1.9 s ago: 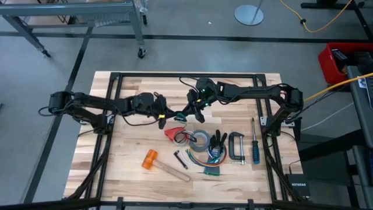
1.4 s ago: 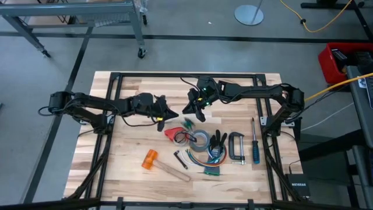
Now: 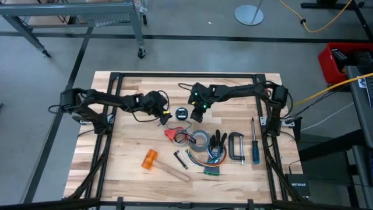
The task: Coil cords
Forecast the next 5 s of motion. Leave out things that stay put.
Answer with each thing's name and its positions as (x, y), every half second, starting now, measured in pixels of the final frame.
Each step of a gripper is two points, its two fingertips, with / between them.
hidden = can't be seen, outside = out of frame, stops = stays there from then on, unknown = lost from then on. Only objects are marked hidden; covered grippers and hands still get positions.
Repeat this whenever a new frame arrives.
robot's left gripper: (170, 114)/(172, 116) (175, 112)/(176, 113) (177, 110)/(177, 111) (177, 110)/(177, 111) (174, 109)/(175, 110) (174, 106)/(175, 107) (173, 103)/(174, 104) (172, 105)/(173, 105) (173, 108)/(174, 108) (176, 108)/(177, 109) (176, 110)/(176, 110)
robot's right gripper: (191, 118)/(192, 116) (190, 111)/(191, 110) (188, 114)/(189, 113) (185, 112)/(186, 112) (185, 111)/(186, 111) (186, 112)/(187, 112) (186, 112)/(187, 111) (186, 112)/(187, 111) (184, 110)/(185, 110) (183, 114)/(184, 113) (182, 113)/(182, 112)

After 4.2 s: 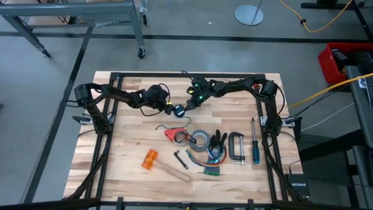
black spool of green wire: (179, 111) (180, 113) (180, 115) (180, 115) (181, 115) (182, 115) (184, 116) (186, 117) (182, 109) (178, 101) (172, 102)
robot's left gripper: (174, 109)/(175, 110) (176, 110)/(177, 110) (176, 110)/(176, 110) (175, 110)/(176, 111) (175, 116)/(177, 117) (178, 114)/(179, 114) (181, 114)/(181, 114) (181, 114)/(181, 114) (179, 111)/(179, 111) (175, 101)/(175, 101) (169, 100)/(169, 100)
robot's right gripper: (184, 112)/(185, 111) (183, 113)/(184, 113) (183, 111)/(183, 111) (184, 111)/(185, 111) (183, 112)/(184, 111) (182, 115)/(183, 114) (183, 116)/(184, 115) (181, 114)/(181, 114) (180, 103)/(180, 103) (186, 92)/(186, 92) (189, 103)/(190, 103)

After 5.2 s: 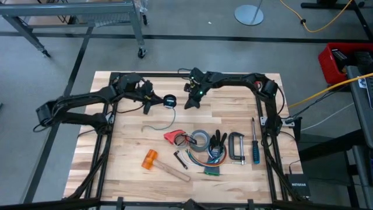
black spool of green wire: (170, 102) (165, 110) (164, 113) (164, 113) (164, 113) (164, 116) (164, 120) stops
robot's left gripper: (165, 102)/(165, 102) (159, 112)/(159, 112) (158, 112)/(158, 112) (159, 112)/(159, 112) (158, 113)/(158, 113) (157, 116)/(157, 116) stops
robot's right gripper: (185, 108)/(186, 107) (176, 109)/(175, 107) (174, 114)/(173, 112) (173, 116)/(173, 113) (170, 115)/(169, 109) (170, 114)/(169, 108) (170, 117)/(169, 112) (171, 115)/(169, 110) (171, 118)/(169, 113) (168, 119)/(167, 115) (168, 117)/(167, 117)

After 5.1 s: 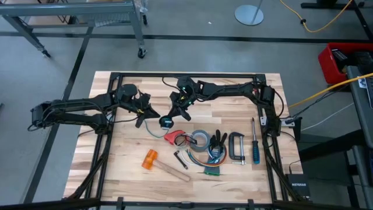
black spool of green wire: (166, 122) (166, 111) (165, 95) (165, 78) (166, 76) (163, 70) (164, 77) (172, 87) (170, 94) (164, 90) (163, 83)
robot's left gripper: (160, 117)/(160, 117) (160, 112)/(160, 112) (157, 103)/(158, 104) (157, 98)/(160, 102) (158, 96)/(160, 99) (164, 100)/(165, 100) (171, 96)/(171, 96) (167, 91)/(167, 91) (159, 93)/(159, 93) (157, 99)/(157, 99) (157, 99)/(157, 100)
robot's right gripper: (168, 118)/(168, 118) (169, 109)/(169, 109) (173, 85)/(173, 85) (169, 75)/(169, 75) (169, 73)/(169, 73) (168, 68)/(168, 68) (167, 74)/(167, 74) (175, 83)/(175, 83) (174, 91)/(174, 91) (167, 86)/(167, 86) (166, 79)/(166, 79)

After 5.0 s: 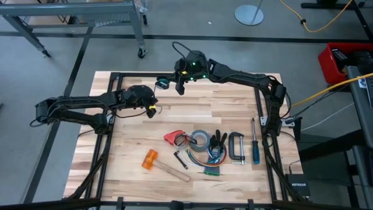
black spool of green wire: (163, 83) (164, 78) (163, 73) (163, 72) (163, 70) (162, 71) (160, 73) (159, 77) (162, 84) (166, 89) (172, 97)
robot's left gripper: (157, 99)/(157, 100) (157, 99)/(158, 99) (167, 96)/(167, 96) (169, 97)/(170, 99) (168, 98)/(169, 99) (171, 95)/(171, 95) (176, 99)/(176, 99) (180, 97)/(180, 97) (180, 96)/(180, 96) (178, 98)/(178, 98) (174, 104)/(174, 104)
robot's right gripper: (166, 79)/(166, 79) (168, 75)/(168, 75) (167, 69)/(167, 69) (167, 66)/(167, 66) (167, 66)/(167, 66) (167, 66)/(167, 65) (164, 70)/(164, 70) (163, 73)/(163, 73) (166, 81)/(166, 80) (173, 82)/(173, 82) (177, 92)/(177, 92)

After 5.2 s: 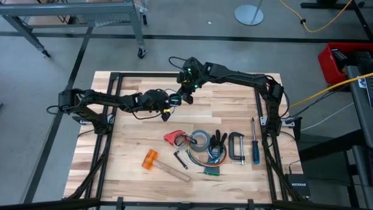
black spool of green wire: (175, 100) (173, 92) (177, 85) (181, 84) (183, 79) (181, 75) (181, 76) (182, 76) (181, 78) (179, 80) (178, 74)
robot's left gripper: (172, 106)/(172, 106) (172, 107)/(172, 107) (172, 105)/(172, 105) (171, 103)/(172, 104) (173, 91)/(175, 94) (170, 86)/(172, 88) (169, 86)/(171, 88) (169, 87)/(172, 89) (169, 85)/(171, 87) (169, 87)/(170, 87) (170, 88)/(170, 88)
robot's right gripper: (177, 96)/(177, 96) (175, 88)/(175, 88) (181, 79)/(181, 79) (181, 80)/(181, 80) (185, 75)/(185, 75) (183, 69)/(183, 69) (185, 73)/(185, 73) (185, 72)/(185, 72) (184, 74)/(184, 74) (182, 76)/(182, 76) (180, 70)/(180, 70)

